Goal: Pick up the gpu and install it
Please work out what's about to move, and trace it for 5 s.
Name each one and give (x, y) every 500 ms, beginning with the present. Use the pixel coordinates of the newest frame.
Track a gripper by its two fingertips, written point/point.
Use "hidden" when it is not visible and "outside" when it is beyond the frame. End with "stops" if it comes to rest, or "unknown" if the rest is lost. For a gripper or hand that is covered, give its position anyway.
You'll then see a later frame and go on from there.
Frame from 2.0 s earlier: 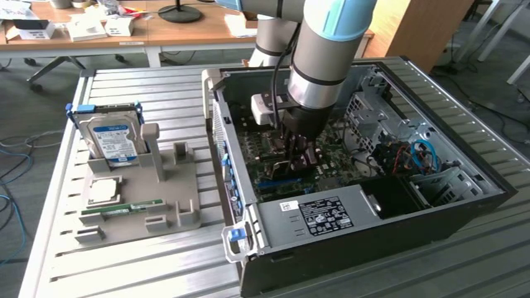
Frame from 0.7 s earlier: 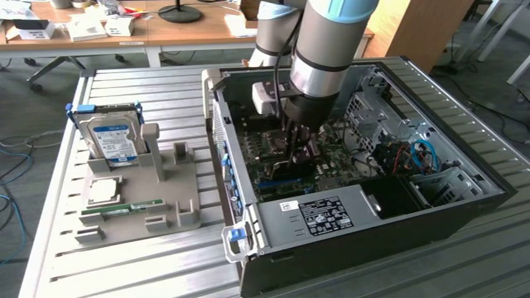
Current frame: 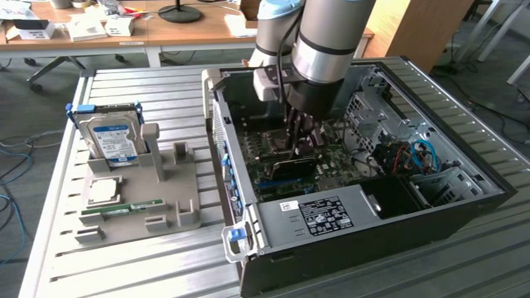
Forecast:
gripper: (291, 149)/(295, 159) (292, 144)/(296, 154) (293, 140)/(297, 150) (293, 138)/(298, 148) (293, 137)/(298, 147) (293, 137)/(298, 147) (293, 137)/(298, 147) (293, 137)/(298, 147) (294, 139)/(297, 145) stops

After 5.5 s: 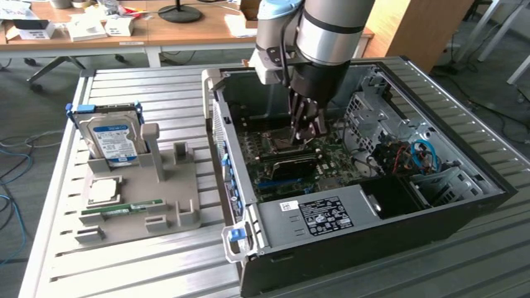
gripper: (295, 144)/(295, 144) (295, 146)/(295, 146) (293, 146)/(293, 146) (289, 145)/(289, 145) (287, 144)/(288, 144) (287, 146)/(287, 146) (286, 148)/(286, 149) (286, 151)/(286, 151) (285, 152)/(286, 152) (285, 153)/(285, 153) (284, 156)/(284, 156)

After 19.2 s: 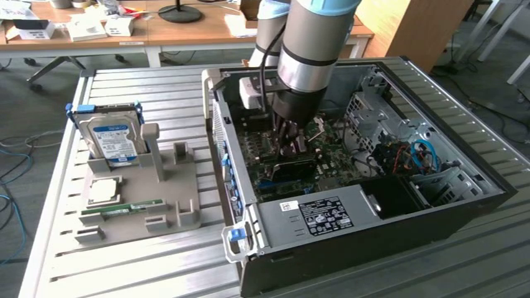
gripper: (280, 158)/(281, 158) (280, 156)/(280, 156) (277, 155)/(277, 156) (275, 155)/(275, 155) (275, 155)/(275, 155) (273, 155)/(273, 156) (269, 156)/(269, 156) (266, 157)/(266, 157) (262, 157)/(262, 157) (258, 158)/(258, 158) (253, 158)/(253, 158)

